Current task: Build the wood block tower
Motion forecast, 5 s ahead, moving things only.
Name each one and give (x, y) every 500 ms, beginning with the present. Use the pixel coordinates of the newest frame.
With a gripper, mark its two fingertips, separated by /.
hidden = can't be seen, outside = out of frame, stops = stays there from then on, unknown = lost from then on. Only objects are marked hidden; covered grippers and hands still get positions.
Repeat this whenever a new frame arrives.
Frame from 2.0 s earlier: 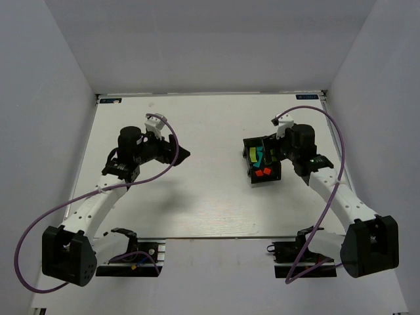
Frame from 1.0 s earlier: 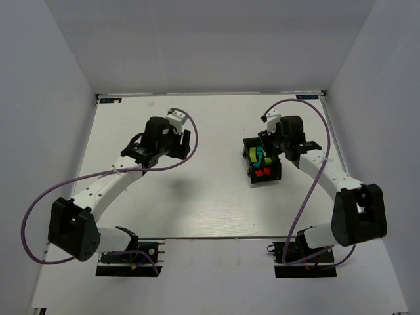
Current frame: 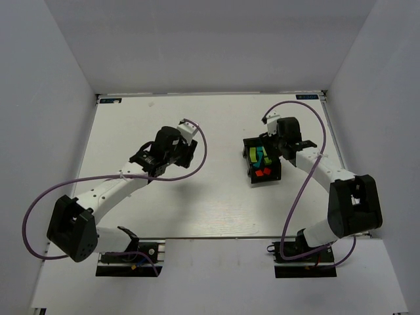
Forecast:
black plastic bin: (262, 160) (262, 161) (263, 154) (261, 136) (251, 134) (243, 130) (256, 129) (276, 138) (282, 135) (285, 136) (286, 136)
long green block: (266, 151) (262, 152) (262, 144) hidden hidden hidden hidden (228, 157) stops
medium green block: (253, 154) (251, 159) (253, 153) hidden (213, 171) (188, 188) (175, 197) stops
green cube: (268, 160) (267, 160) (267, 153) hidden (230, 186) (228, 198) (226, 203) stops
teal cube: (259, 149) (255, 152) (256, 144) hidden hidden (220, 160) stops
long teal block: (259, 159) (258, 163) (261, 157) hidden hidden (224, 174) stops
red cube: (259, 173) (262, 176) (264, 169) hidden (225, 176) (204, 199) (193, 211) stops
red cube: (267, 171) (270, 172) (269, 165) (270, 146) (254, 149) (246, 160) hidden (243, 165) stops
robot's left gripper: (182, 151)/(193, 157) (185, 154)/(198, 163) (186, 154)/(199, 163) (183, 151)/(197, 159) (181, 149)/(195, 158) (181, 149)/(195, 157) (182, 150)/(196, 158) (184, 153)/(196, 159) (187, 155)/(199, 162) (187, 156)/(200, 162) (189, 157)/(198, 161)
robot's right gripper: (269, 151)/(281, 145) (272, 155)/(274, 154) (272, 146)/(274, 145) (264, 122)/(265, 121) (243, 131)/(242, 129) (234, 126)/(234, 125) (277, 107)/(278, 106) (285, 131)/(287, 130) (294, 133)/(297, 132) (292, 131)/(310, 128) (248, 138)/(250, 135)

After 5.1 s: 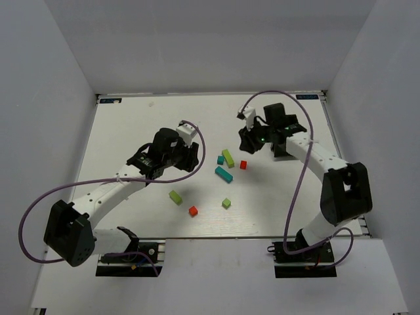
long green block: (228, 157) hidden hidden (223, 155) (215, 149) (203, 148) (202, 156) stops
robot's left gripper: (187, 156)/(198, 162) (185, 153)/(196, 159) (185, 153)/(196, 159) (185, 153)/(196, 159) (176, 145)/(188, 150) (175, 144)/(187, 149) (175, 144)/(187, 149) (175, 144)/(187, 149) (175, 145)/(187, 149) (176, 151)/(188, 154) (175, 151)/(187, 154)
robot's right gripper: (240, 149)/(245, 142) (225, 164)/(232, 153) (225, 165)/(233, 155) (226, 161)/(230, 157) (217, 147)/(219, 143) (208, 154)/(209, 149) (206, 159)/(206, 153) (205, 162)/(206, 150) (207, 148)/(209, 139) (219, 168)/(222, 161) (217, 170)/(224, 159)

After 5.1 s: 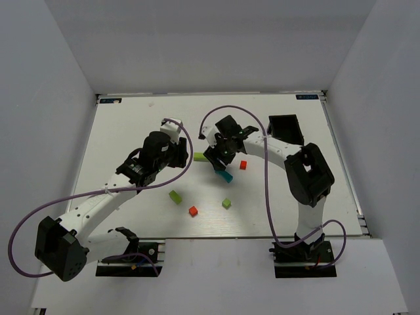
robot's right gripper: (215, 170)/(222, 159) (212, 166)/(220, 157) (213, 164)/(219, 158) (217, 160)/(222, 156) (213, 154)/(216, 148) (197, 151)/(198, 144) (199, 155)/(199, 148) (198, 156)/(198, 149) stops

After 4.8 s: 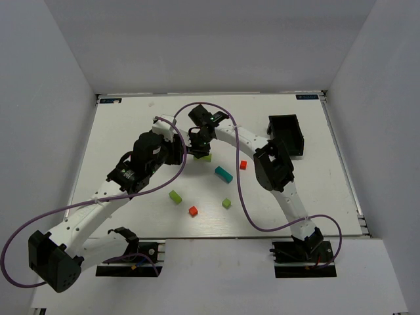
robot's left gripper: (171, 145)/(184, 148) (171, 145)/(184, 148) (171, 145)/(184, 148) (171, 145)/(184, 148) (170, 144)/(183, 147) (176, 147)/(176, 147) (174, 151)/(186, 155) stops
robot's right gripper: (197, 158)/(196, 151) (197, 157)/(196, 151) (198, 161)/(196, 149) (197, 163)/(196, 146) (208, 161)/(208, 144) (230, 150)/(233, 142) (238, 162)/(240, 151) (241, 169)/(244, 155) (242, 170)/(246, 157) (243, 167)/(244, 162) (226, 153)/(227, 148)

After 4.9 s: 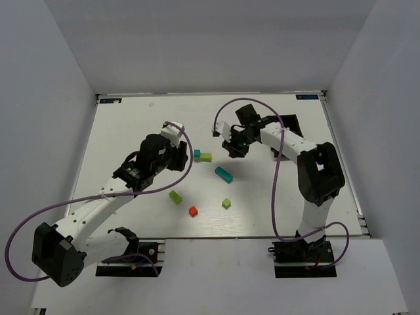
robot's right gripper: (231, 156)/(232, 151) (214, 154)/(214, 149) (209, 156)/(209, 151) (208, 157)/(208, 152) (208, 158)/(208, 153) (208, 157)/(208, 152) (207, 158)/(208, 153) (207, 158)/(208, 153) (207, 160)/(208, 150) (207, 164)/(209, 147) (216, 161)/(218, 144)

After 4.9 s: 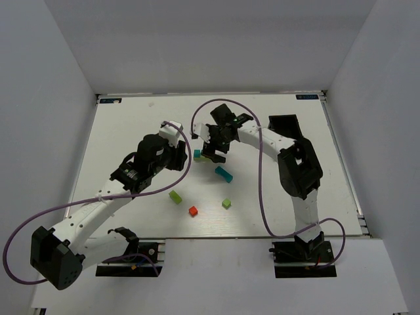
long teal block: (224, 174) (224, 174) (224, 174) (224, 174) (224, 174) (224, 174) (224, 174) (224, 174) (222, 168) (216, 153) (210, 146)
robot's left gripper: (174, 151)/(186, 156) (178, 152)/(179, 152) stops
robot's right gripper: (214, 162)/(217, 144) (230, 164)/(233, 148) (222, 170)/(224, 162) (218, 177)/(224, 161) (223, 164)/(227, 157) (221, 176)/(226, 165) (221, 178)/(226, 167) (221, 176)/(225, 168) (222, 178)/(226, 171) (220, 165)/(222, 160) (206, 143)/(207, 137)

